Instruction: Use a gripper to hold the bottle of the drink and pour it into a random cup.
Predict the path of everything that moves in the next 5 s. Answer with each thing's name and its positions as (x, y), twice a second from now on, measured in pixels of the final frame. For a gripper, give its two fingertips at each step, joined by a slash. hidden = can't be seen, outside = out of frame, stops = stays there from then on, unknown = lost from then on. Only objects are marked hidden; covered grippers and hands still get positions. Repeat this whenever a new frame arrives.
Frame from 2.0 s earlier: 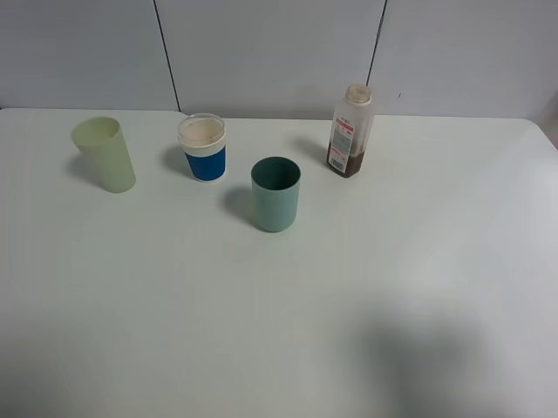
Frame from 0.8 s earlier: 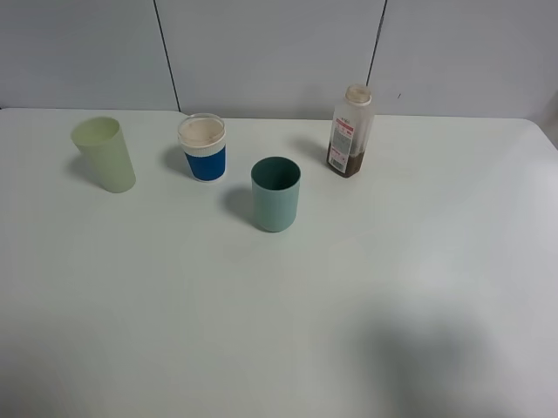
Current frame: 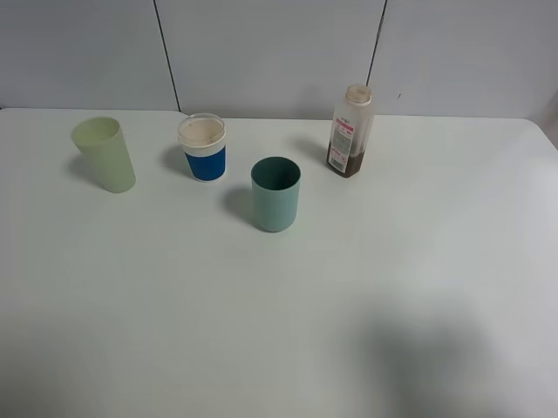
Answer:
black robot gripper: outside outside outside outside outside outside outside (497, 140)/(500, 134) (472, 148)/(475, 142) (437, 159)/(440, 154) (406, 164)/(408, 158)

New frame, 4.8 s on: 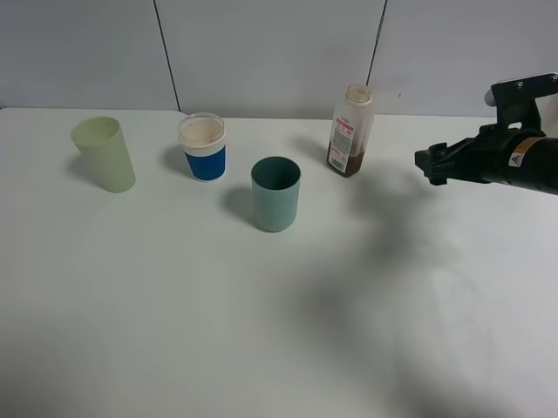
clear plastic drink bottle: (350, 132) (350, 132) (350, 132) (350, 132) (350, 130) (350, 130) (349, 128) (350, 120) (342, 90) (329, 101) (316, 112)
black robot gripper: (415, 160)/(418, 154) (392, 169)/(394, 163) (372, 163)/(392, 149) (350, 157)/(386, 136) (323, 158)/(364, 133) (325, 150)/(358, 135) (331, 145)/(355, 137) (331, 138)/(355, 130) (324, 113)/(350, 104) (316, 122)/(340, 101) (307, 132)/(330, 98)

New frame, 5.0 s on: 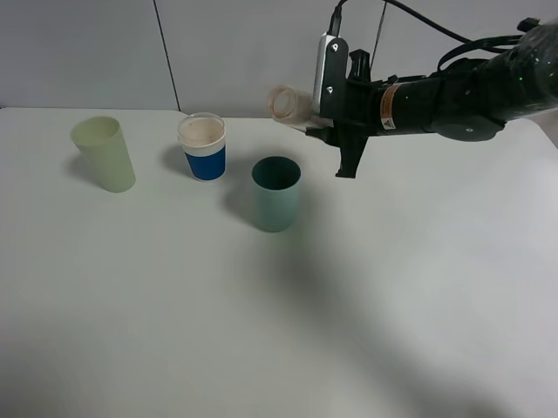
clear plastic drink bottle: (316, 113) (320, 120) (321, 130) (323, 116) (324, 111) (324, 106) (323, 109) (322, 112) (322, 110) (321, 107) (317, 109)
black robot gripper: (307, 132)/(330, 99) (314, 139)/(330, 104) (321, 148)/(328, 111) (326, 133)/(328, 95) (329, 128)/(327, 89) (332, 123)/(327, 85) (333, 123)/(324, 86) (334, 125)/(322, 89) (336, 121)/(322, 87) (336, 118)/(320, 84) (333, 118)/(316, 85)

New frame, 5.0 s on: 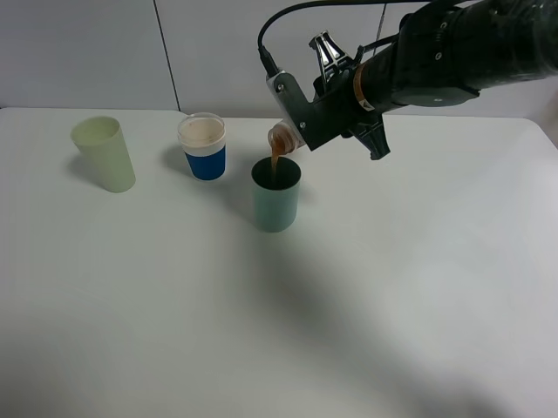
clear plastic drink bottle: (317, 109) (317, 109) (317, 108) (316, 93) (313, 83) (311, 88) (311, 93) (311, 92) (307, 92) (300, 91) (295, 92)
black robot gripper: (333, 118)/(316, 85) (334, 118)/(315, 85) (334, 116)/(314, 85) (332, 104)/(315, 69) (328, 95)/(313, 59) (328, 97)/(309, 63) (331, 99)/(307, 68) (332, 97)/(306, 67) (329, 94)/(300, 66) (323, 90)/(292, 65) (319, 88)/(287, 65)

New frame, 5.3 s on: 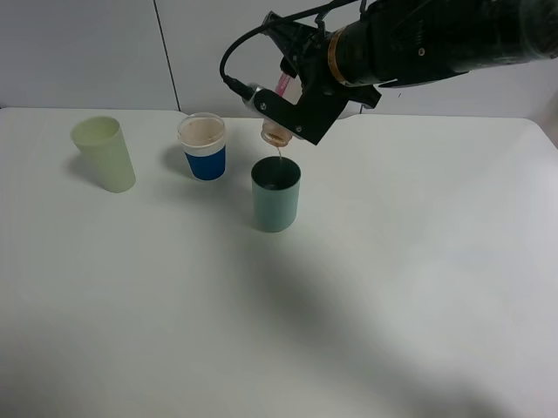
clear plastic drink bottle: (290, 92) (286, 93) (283, 94) (279, 94) (277, 83) (320, 55) (349, 63) (366, 85) (364, 116) (361, 136) (361, 138)
black robot gripper: (316, 86)/(282, 66) (312, 84)/(276, 67) (309, 82)/(272, 68) (305, 83)/(268, 67) (298, 88)/(274, 57) (324, 79)/(342, 55) (337, 77)/(367, 73) (345, 107)/(373, 100) (344, 135)/(370, 128) (342, 152)/(366, 145) (339, 154)/(368, 142)

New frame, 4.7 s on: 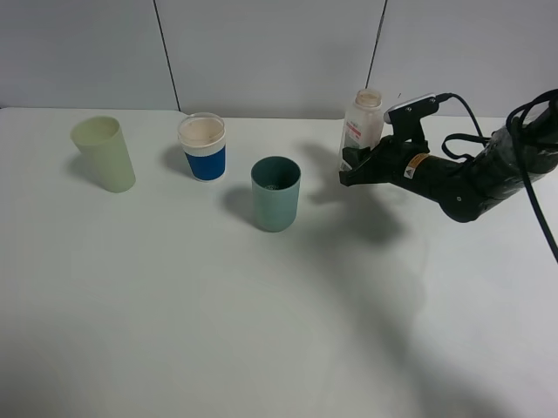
black robot gripper: (343, 153)/(366, 146) (336, 154)/(369, 139) (339, 136)/(371, 117) (381, 61)/(385, 50) outside outside outside outside outside outside outside

